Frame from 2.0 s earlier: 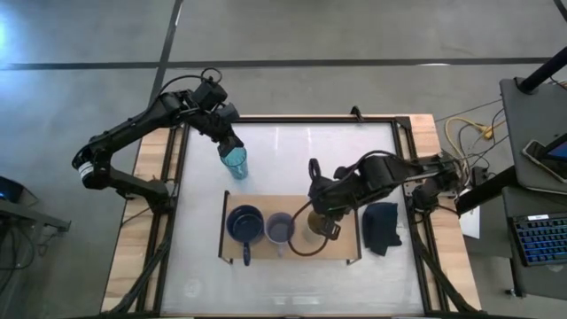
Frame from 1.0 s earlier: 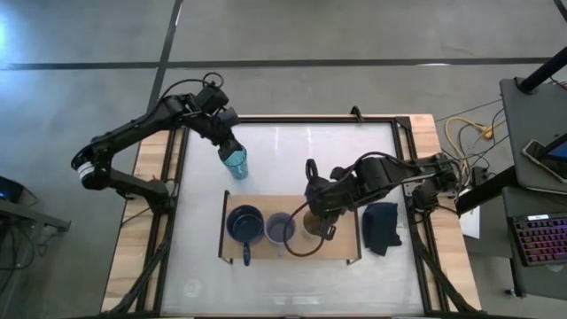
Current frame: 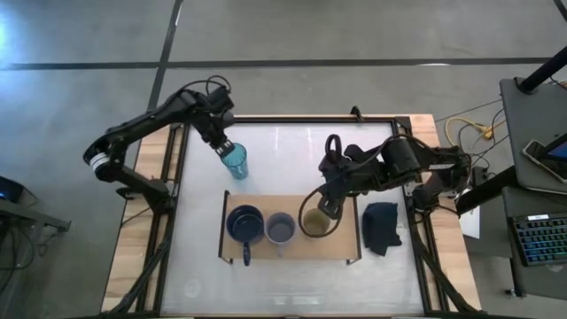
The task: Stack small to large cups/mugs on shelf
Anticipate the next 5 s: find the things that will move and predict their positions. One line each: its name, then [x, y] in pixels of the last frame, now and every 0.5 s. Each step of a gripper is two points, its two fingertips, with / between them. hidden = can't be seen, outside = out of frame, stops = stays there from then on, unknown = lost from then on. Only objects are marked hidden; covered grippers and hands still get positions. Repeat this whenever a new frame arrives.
translucent teal tumbler: [235, 161] [236, 162] [237, 162] [237, 162] [237, 162] [237, 162] [236, 161] [255, 124] [282, 137] [291, 143] [295, 150]
robot's left gripper: [223, 144]/[223, 144] [226, 141]/[226, 141] [227, 142]/[227, 142] [226, 146]/[229, 149] [224, 143]/[230, 148] [227, 145]/[233, 151] [229, 147]/[230, 147] [241, 113]/[241, 113] [274, 122]/[274, 122] [281, 132]/[281, 132] [289, 135]/[289, 135]
robot's right gripper: [319, 190]/[326, 178] [320, 190]/[326, 178] [320, 190]/[326, 178] [320, 190]/[326, 178] [320, 189]/[327, 177] [330, 175]/[337, 164] [349, 163]/[358, 154] [369, 162]/[378, 156] [369, 157]/[379, 152] [344, 149]/[354, 146] [324, 131]/[335, 128]

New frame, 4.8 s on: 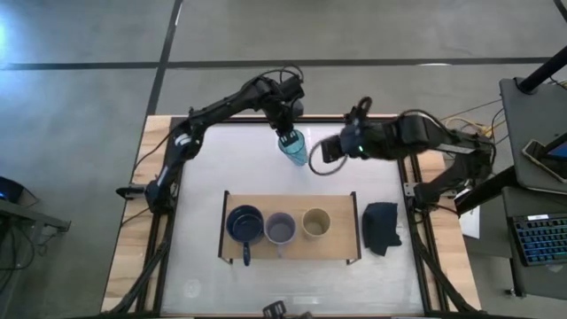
translucent teal tumbler: [293, 147] [297, 155] [301, 150] [305, 145] [304, 145] [304, 144] [304, 144] [304, 144] [306, 146] [319, 141] [327, 139]
robot's left gripper: [288, 131]/[288, 131] [291, 139]/[291, 139] [297, 134]/[298, 136] [296, 131]/[297, 134] [289, 119]/[291, 122] [272, 115]/[273, 118] [260, 124]/[261, 127] [254, 129]/[256, 132] stops
robot's right gripper: [327, 143]/[338, 140] [343, 117]/[354, 114] [350, 118]/[362, 114] [351, 118]/[362, 114] [346, 126]/[357, 122] [329, 139]/[338, 137] [313, 135]/[321, 133] [311, 138]/[320, 135] [314, 138]/[317, 136] [326, 130]/[326, 130] [337, 124]/[337, 124]

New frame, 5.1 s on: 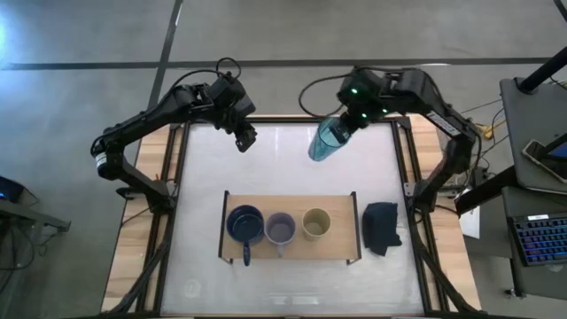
translucent teal tumbler: [328, 139] [357, 155] [365, 170] [370, 193] [364, 209] [354, 219] [349, 221] stops
robot's right gripper: [338, 126]/[338, 126] [371, 141]/[371, 141] [376, 151]/[376, 151] [378, 174]/[378, 174] [367, 190]/[367, 190] [355, 202]/[355, 202] [350, 204]/[350, 204] [351, 207]/[351, 206] [351, 208]/[351, 208] [350, 211]/[352, 204] [355, 208]/[357, 199]

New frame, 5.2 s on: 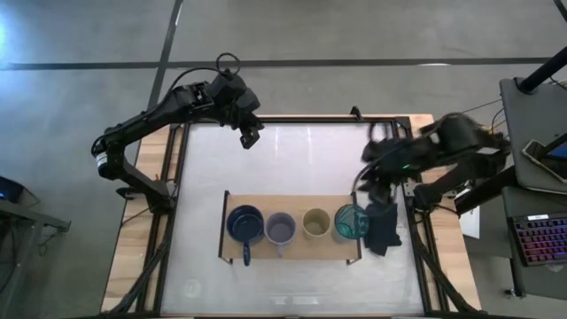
robot's left gripper: [262, 121]/[263, 125] [258, 135]/[257, 138] [229, 172]/[225, 177] [229, 168]/[226, 173] [225, 167]/[223, 170] [220, 165]/[219, 167] [222, 166]/[222, 169] [227, 173]/[227, 174] [230, 179]/[230, 180] stops
robot's right gripper: [357, 193]/[360, 184] [389, 145]/[389, 139] [381, 199]/[374, 189] [402, 175]/[398, 166] [387, 167]/[387, 161] [383, 170]/[381, 163] [371, 176]/[370, 170] [358, 183]/[358, 179] [354, 188]/[354, 183] stops

